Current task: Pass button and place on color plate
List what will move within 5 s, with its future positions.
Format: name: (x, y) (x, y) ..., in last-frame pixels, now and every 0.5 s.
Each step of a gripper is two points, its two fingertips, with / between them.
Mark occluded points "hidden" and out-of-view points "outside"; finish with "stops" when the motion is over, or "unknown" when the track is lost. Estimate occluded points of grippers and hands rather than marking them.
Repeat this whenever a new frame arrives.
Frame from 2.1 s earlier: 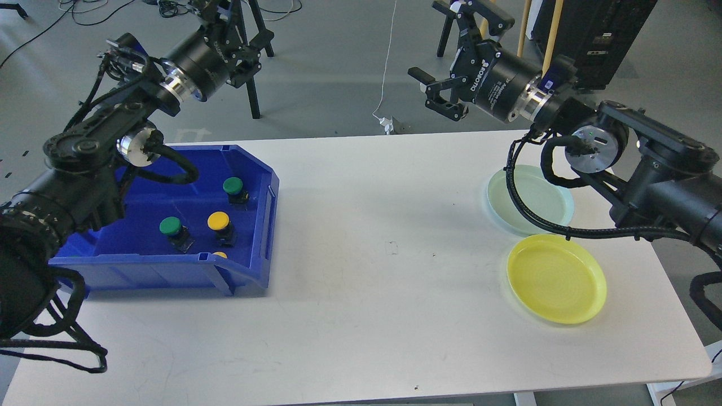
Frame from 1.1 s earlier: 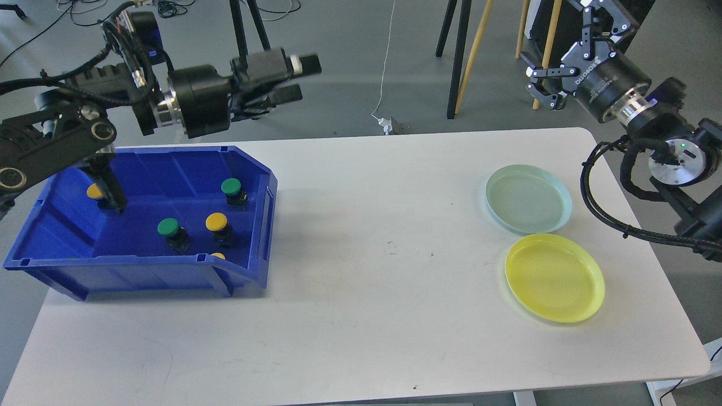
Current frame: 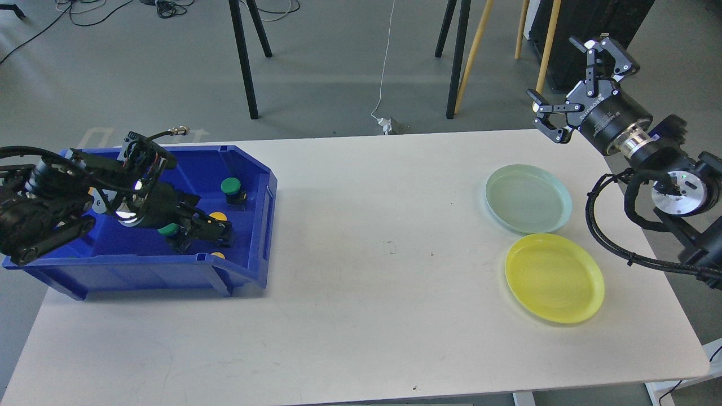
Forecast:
yellow push button: (221, 230) (222, 230) (222, 230) (220, 229) (260, 112) (449, 114) (456, 120) (453, 120) (456, 125) (494, 184) (538, 255)
robot's left gripper: (219, 223)/(189, 200) (231, 231)/(202, 209) (225, 225)/(209, 214) (218, 220)/(215, 218) (245, 100)/(242, 99) (431, 104)/(428, 107) (439, 113)/(437, 116) (435, 109)/(433, 112) (423, 84)/(411, 114) (325, 109)/(305, 124) (189, 209)/(155, 189)
robot's right gripper: (571, 37)/(531, 86) (571, 51)/(532, 98) (571, 57)/(532, 103) (570, 65)/(533, 110) (579, 56)/(541, 104) (536, 81)/(511, 136) (474, 92)/(452, 144) (452, 113)/(450, 117) (461, 120)/(461, 120) (550, 225)/(550, 226) (598, 236)/(598, 276)

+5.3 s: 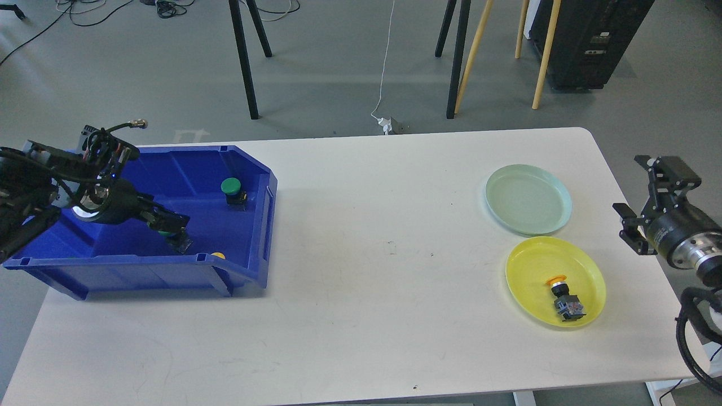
green push button: (174, 235) (175, 235) (179, 235) (231, 204) (386, 154) (424, 132) (423, 133) (432, 133) (525, 177) (546, 198) (538, 205)
robot's left gripper: (180, 222)/(145, 203) (185, 232)/(151, 215) (169, 228)/(163, 225) (199, 170)/(196, 169) (392, 126)/(390, 129) (409, 129)/(407, 133) (409, 129)/(408, 133) (411, 106)/(402, 141) (374, 67)/(372, 108) (293, 10)/(302, 57) (277, 18)/(288, 66)
robot's right gripper: (643, 145)/(619, 191) (651, 106)/(619, 155) (648, 114)/(617, 162) (647, 119)/(616, 167) (587, 78)/(550, 127) (440, 102)/(429, 147) (425, 113)/(420, 129) (429, 118)/(429, 118) (540, 160)/(540, 160) (559, 162)/(565, 197) (549, 46)/(524, 93)

